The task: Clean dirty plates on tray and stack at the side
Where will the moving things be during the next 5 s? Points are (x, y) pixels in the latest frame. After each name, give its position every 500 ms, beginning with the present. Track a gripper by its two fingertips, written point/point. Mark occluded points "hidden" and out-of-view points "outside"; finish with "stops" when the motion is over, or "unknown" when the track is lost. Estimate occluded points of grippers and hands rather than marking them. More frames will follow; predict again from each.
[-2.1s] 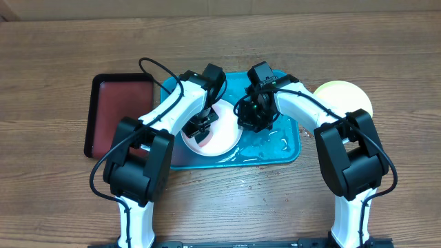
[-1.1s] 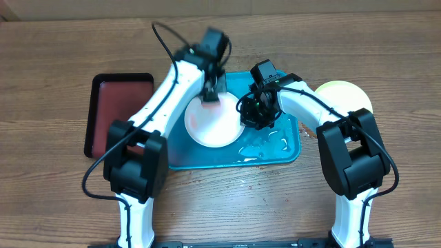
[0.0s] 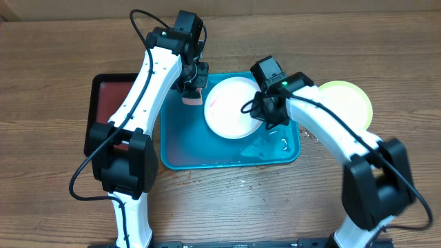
white plate: (234, 107) (252, 110) (254, 89) (254, 77) (257, 78) (276, 90) (334, 84) (349, 103) (338, 106) stops
pink and green sponge: (193, 95) (193, 95) (193, 95) (193, 95) (193, 95) (193, 95) (193, 95) (193, 95) (181, 94) (142, 96) (120, 115)
robot's left gripper: (195, 86)/(195, 86) (195, 86)/(195, 86) (195, 86)/(195, 86) (195, 86)/(195, 86) (195, 86)/(195, 86) (195, 86)/(195, 86) (195, 86)/(195, 86) (195, 86)/(195, 86) (189, 79)/(189, 79) (129, 84)/(129, 84) (116, 112)/(116, 112)
robot's right gripper: (267, 115)/(267, 115) (283, 114)/(283, 114) (284, 99)/(284, 99) (283, 87)/(283, 87) (284, 91)/(284, 91) (297, 98)/(297, 98) (360, 103)/(360, 103) (370, 128)/(370, 128) (350, 121)/(360, 131) (329, 91)/(348, 104) (299, 90)/(321, 100)

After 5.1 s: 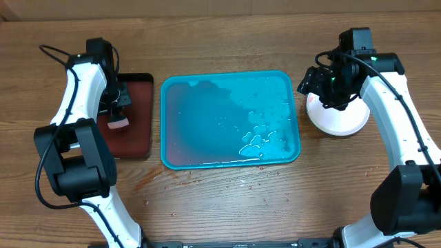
robot's left gripper: (116, 112)/(116, 112) (114, 109)/(121, 109) (99, 73)/(112, 72) (89, 47)/(133, 49) stops
robot's right gripper: (299, 90)/(321, 100) (299, 92)/(322, 102) (297, 94)/(325, 106) (325, 73)/(363, 83) (358, 97)/(404, 103) (359, 92)/(404, 100) (342, 98)/(383, 100) (326, 132)/(361, 131) (317, 140)/(350, 137) stops

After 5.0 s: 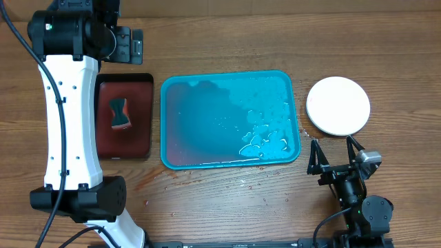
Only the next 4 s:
robot's left gripper: (91, 48)/(135, 49) (48, 37)/(108, 37) (86, 101)/(135, 101) (107, 136)/(149, 135) (118, 146)/(155, 146) stops

